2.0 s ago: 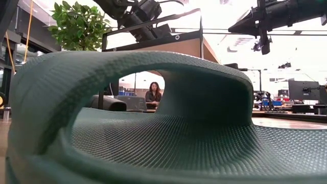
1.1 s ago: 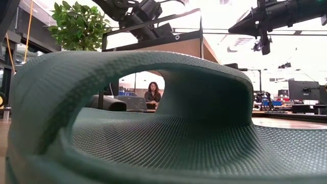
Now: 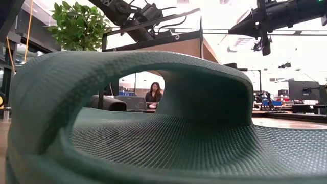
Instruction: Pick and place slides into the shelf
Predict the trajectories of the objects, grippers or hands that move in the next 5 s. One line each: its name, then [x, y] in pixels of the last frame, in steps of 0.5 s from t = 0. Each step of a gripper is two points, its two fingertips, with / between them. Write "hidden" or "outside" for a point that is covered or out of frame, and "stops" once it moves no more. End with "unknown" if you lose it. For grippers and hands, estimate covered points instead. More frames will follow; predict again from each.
robot's left gripper: [175, 63]/[175, 63] [177, 61]/[177, 61] [174, 48]/[174, 48] [138, 47]/[138, 47] [115, 38]/[115, 38] [100, 53]/[100, 53] [98, 69]/[99, 65] [96, 80]/[101, 72] [93, 88]/[100, 81] [105, 94]/[111, 86] [106, 93]/[111, 87]

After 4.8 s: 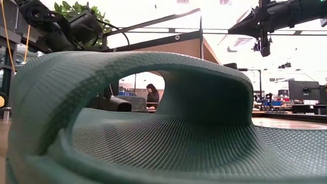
black slide sandal: [108, 105] [109, 104] [107, 103] [106, 97] [99, 76] [106, 44] [129, 21] [162, 18] [169, 19] stops
robot's left gripper: [105, 94]/[111, 87] [108, 90]/[109, 90] [107, 90]/[107, 90] [100, 73]/[100, 73] [97, 51]/[97, 51] [108, 17]/[108, 17] outside outside outside stops
robot's right gripper: [228, 31]/[228, 31] [228, 32]/[228, 32] [228, 32]/[228, 32] [229, 33]/[229, 33] [229, 34]/[229, 34] [228, 33]/[228, 33] [228, 17]/[227, 20] [223, 8]/[223, 21] [218, 7]/[218, 22] [218, 3]/[217, 23] [205, 7]/[207, 27]

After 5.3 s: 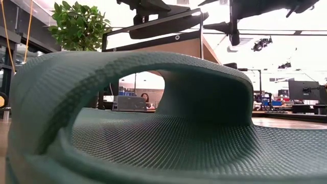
black slide sandal: [168, 22] [176, 25] [184, 27] [194, 29] [209, 34] [211, 39] [212, 45] [212, 52] [213, 56] [215, 57] [217, 58]
robot's left gripper: [172, 0]/[172, 0] [172, 1]/[172, 1] [172, 3]/outside [172, 2]/outside outside outside outside stops
robot's right gripper: [198, 8]/[201, 26] [198, 17]/[199, 22] [205, 23]/[205, 24] [230, 26]/[230, 27] [236, 30]/[237, 31] [233, 39]/[234, 41] [229, 46]/[230, 48] [224, 51]/[225, 52] [227, 57]/[228, 58] [226, 58]/[230, 63] [225, 58]/[232, 66]

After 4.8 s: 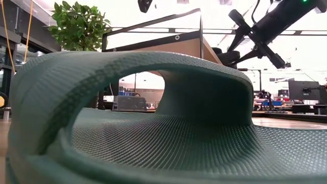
robot's right gripper: [225, 58]/[230, 65] [227, 59]/[234, 68] [229, 54]/[236, 62] [233, 54]/[240, 62] [225, 43]/[230, 51] [219, 42]/[223, 49] [217, 44]/[221, 51] [231, 38]/[235, 45] [238, 48]/[244, 55] [232, 51]/[237, 58] [232, 50]/[237, 57]

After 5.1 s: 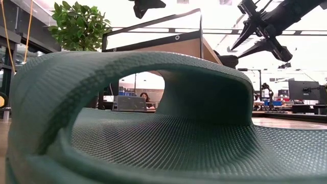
robot's left gripper: outside outside outside [144, 4]/outside outside outside outside outside outside outside outside
robot's right gripper: [231, 50]/[237, 57] [232, 49]/[237, 56] [249, 33]/[252, 43] [324, 29]/outside [304, 13]/[307, 26] outside/[286, 14] outside outside outside outside outside

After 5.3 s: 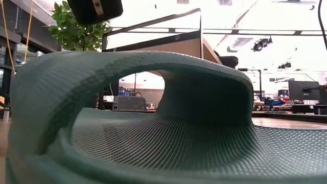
green slide sandal: [167, 122] [167, 122] [167, 122] [166, 121] [164, 124] [163, 106] [101, 43] hidden hidden hidden [217, 2]
robot's left gripper: outside outside [119, 16]/outside [132, 31]/outside [131, 21]/outside outside outside outside outside outside outside
robot's right gripper: outside outside outside outside outside outside outside outside outside outside/[244, 3] outside

